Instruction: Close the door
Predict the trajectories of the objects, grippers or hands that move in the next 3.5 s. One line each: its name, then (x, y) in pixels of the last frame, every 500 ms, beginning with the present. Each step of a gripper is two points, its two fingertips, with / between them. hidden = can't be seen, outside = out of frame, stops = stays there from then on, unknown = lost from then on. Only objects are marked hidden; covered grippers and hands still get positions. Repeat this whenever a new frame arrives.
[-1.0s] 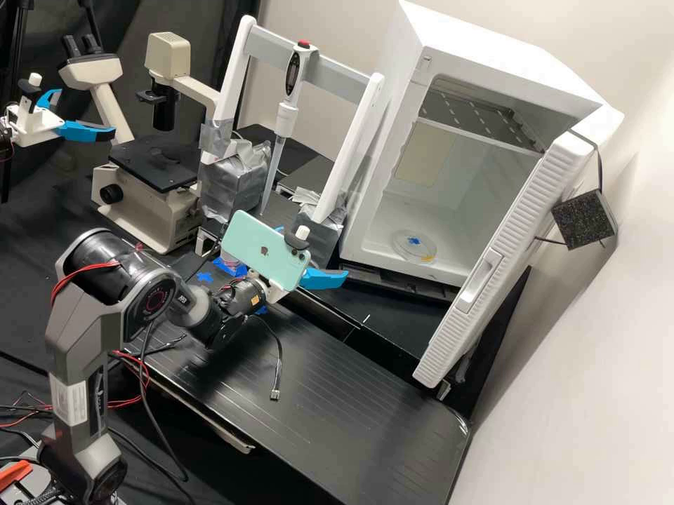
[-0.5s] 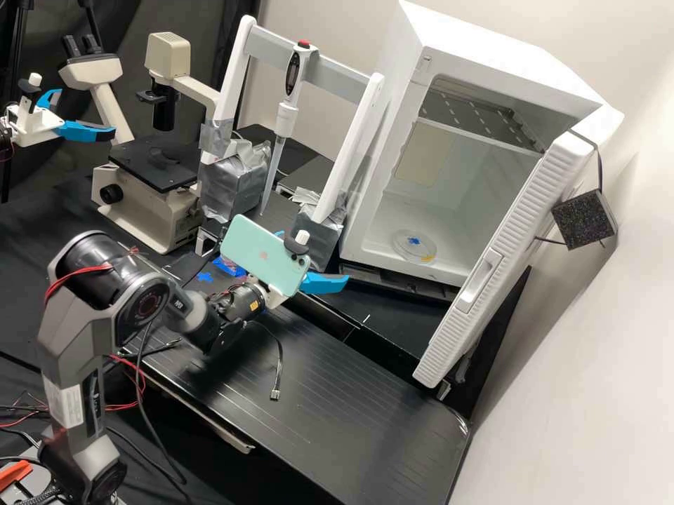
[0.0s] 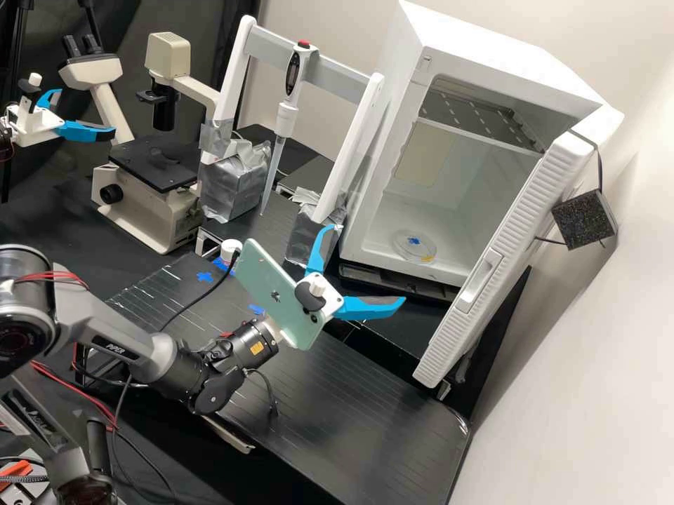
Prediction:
white incubator door: (514, 250) (514, 250) (514, 250) (512, 248) (504, 235) (489, 215) (473, 195) (463, 183)
robot's right gripper: (396, 303)/(316, 223) (453, 350)/(382, 252) (482, 360)/(413, 267) (480, 353)/(410, 262) (456, 334)/(387, 244) (389, 259)/(300, 194) (382, 241)/(293, 187) (375, 251)/(290, 188)

